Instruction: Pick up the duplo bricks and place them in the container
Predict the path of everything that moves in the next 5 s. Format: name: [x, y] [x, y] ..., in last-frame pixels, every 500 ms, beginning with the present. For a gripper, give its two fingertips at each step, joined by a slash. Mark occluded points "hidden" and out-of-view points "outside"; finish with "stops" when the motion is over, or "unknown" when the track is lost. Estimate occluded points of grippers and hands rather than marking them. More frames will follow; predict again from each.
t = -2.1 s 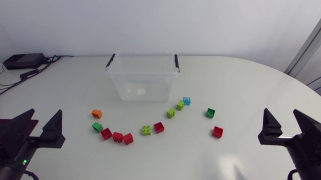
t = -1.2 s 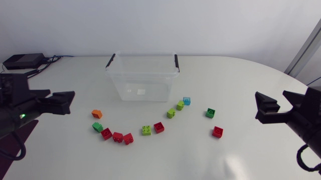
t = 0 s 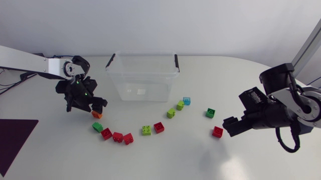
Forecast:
orange duplo brick: [97, 114] [95, 103] [98, 83] [114, 70] [127, 82] [129, 86] stops
red duplo brick: [217, 132] [217, 132] [217, 132] [213, 123] [196, 94] [169, 58] [159, 66] [155, 85] stops
green duplo brick: [97, 127] [97, 127] [97, 127] [97, 127] [97, 127] [97, 127] [98, 127] [98, 127] [100, 106] [103, 84] [108, 65]
robot's left gripper: [91, 113]/[102, 115] [94, 115]/[100, 116] [94, 82]/[100, 84] [114, 54]/[120, 54] [106, 59]/[122, 59] [75, 88]/[91, 97] [87, 116]/[99, 127] [93, 123]/[102, 131] [97, 126]/[102, 130] [98, 92]/[102, 96] [107, 63]/[112, 65]
robot's right gripper: [221, 129]/[241, 121] [217, 141]/[232, 127] [216, 148]/[223, 133] [215, 140]/[218, 134] [190, 89]/[195, 84] [164, 63]/[170, 59] [156, 59]/[172, 50] [186, 82]/[203, 71] [200, 107]/[213, 96] [205, 118]/[213, 105] [210, 118]/[214, 105]

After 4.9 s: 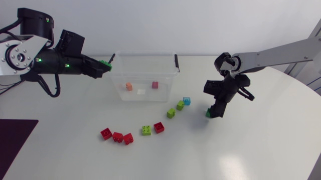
green duplo brick: [105, 66] [121, 63] [131, 75] [136, 92] [136, 92] [136, 92] [136, 92] [136, 92] [137, 91] [143, 87] [144, 87]
green duplo brick: [210, 113] [211, 108] [192, 85] [165, 62] [157, 93] stops
red duplo brick: [106, 134] [106, 134] [106, 134] [106, 134] [106, 134] [107, 134] [104, 111] [109, 77] [116, 61] [128, 93] [134, 90]
translucent blue duplo brick: [187, 101] [187, 101] [187, 101] [187, 101] [187, 101] [187, 101] [187, 101] [187, 101] [188, 100] [189, 87] [172, 55]
robot's left gripper: [105, 68]/[111, 70] [122, 58]/[128, 59] [110, 60]/[125, 65] [87, 97]/[98, 111] [98, 119]/[104, 137] [107, 131]/[111, 145] [103, 124]/[105, 130] [110, 76]/[115, 80] [118, 58]/[123, 60] [115, 57]/[129, 61] [98, 94]/[111, 104]
robot's right gripper: [211, 120]/[216, 107] [209, 120]/[211, 115] [191, 86]/[194, 81] [159, 63]/[163, 58] [154, 62]/[166, 52] [188, 82]/[201, 71] [190, 108]/[195, 94] [189, 108]/[189, 95] [187, 107]/[187, 100] [194, 92]/[195, 87] [167, 57]/[170, 51]

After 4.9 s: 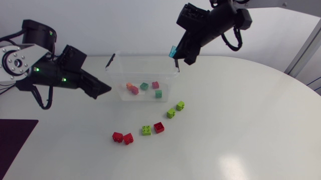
red duplo brick: [134, 90] [134, 90] [134, 90] [134, 90] [134, 90] [134, 90] [134, 90] [139, 88] stops
translucent blue duplo brick: [175, 52] [162, 66] [161, 85] [163, 94] stops
red duplo brick: [117, 137] [117, 137] [117, 137] [118, 137] [118, 138] hidden hidden [143, 94] [147, 95] stops
lime duplo brick: [180, 105] [180, 105] [180, 105] [180, 105] [180, 105] [180, 105] [184, 95] [179, 67] hidden [160, 84] [162, 86]
robot's left gripper: [98, 81]/[112, 91] [105, 117]/[119, 128] [109, 129]/[125, 138] [111, 134]/[124, 141] [115, 137]/[121, 140] [110, 98]/[116, 101] [114, 67]/[121, 68] [117, 58]/[132, 59] [110, 83]/[124, 96] [123, 117]/[126, 139] [127, 132]/[121, 154]
robot's right gripper: [174, 61]/[176, 54] [154, 54]/[158, 49] [156, 52]/[169, 40] [175, 59]/[191, 46] [183, 99]/[196, 86] [176, 109]/[187, 99] [181, 105]/[185, 101] [175, 77]/[180, 73] [157, 58]/[162, 55] [150, 62]/[161, 55] [166, 84]/[180, 72]

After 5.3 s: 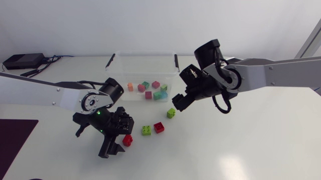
red duplo brick: [127, 140] [128, 139] [123, 117] [128, 77] [134, 80] [137, 91] [137, 91] [137, 91] hidden [137, 91] [137, 91]
lime duplo brick: [171, 113] [171, 113] hidden hidden [168, 62] [164, 65] [159, 70] [161, 84] [161, 84] [161, 84] hidden
lime duplo brick: [146, 130] [146, 130] [146, 130] [146, 130] [146, 130] [146, 130] [146, 130] [146, 130] [144, 128] [130, 110] [118, 82]
robot's left gripper: [129, 135]/[123, 154] [129, 137]/[127, 144] [124, 117]/[123, 125] [127, 65]/[131, 70] [126, 53]/[138, 61] [123, 75]/[136, 89] [140, 119]/[143, 139] [145, 124]/[145, 142] [147, 131]/[147, 139] [131, 112]/[132, 119] [116, 81]/[120, 87]
robot's right gripper: [172, 104]/[186, 93] [170, 117]/[183, 107] [166, 116]/[176, 108] [172, 109]/[177, 106] [171, 83]/[177, 79] [153, 60]/[158, 57] [150, 60]/[160, 55] [157, 52]/[174, 44] [172, 110]/[186, 101] [156, 124]/[170, 115] [156, 130]/[166, 123]

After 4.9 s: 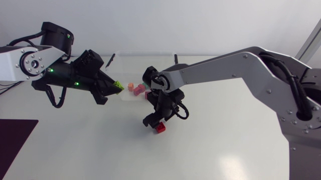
lime duplo brick: [118, 87] [120, 61] [127, 93] [132, 95] stops
red duplo brick: [160, 127] [165, 118] [165, 84] [153, 58] [155, 89] [157, 89] stops
robot's left gripper: [118, 87]/[121, 93] [118, 55]/[123, 58] [123, 57]/[134, 63] [97, 49]/[115, 56] [81, 56]/[102, 63] [81, 62]/[103, 70] [58, 68]/[85, 75] [43, 84]/[73, 90] [36, 94]/[67, 99] [34, 102]/[65, 105] [41, 111]/[69, 112]
robot's right gripper: [155, 130]/[167, 122] [159, 124]/[165, 120] [162, 85]/[169, 82] [145, 57]/[151, 55] [146, 76]/[158, 71] [168, 63]/[188, 56] [209, 78]/[233, 69] [236, 86]/[264, 78] [254, 100]/[285, 92] [256, 106]/[287, 101] [250, 113]/[278, 112]

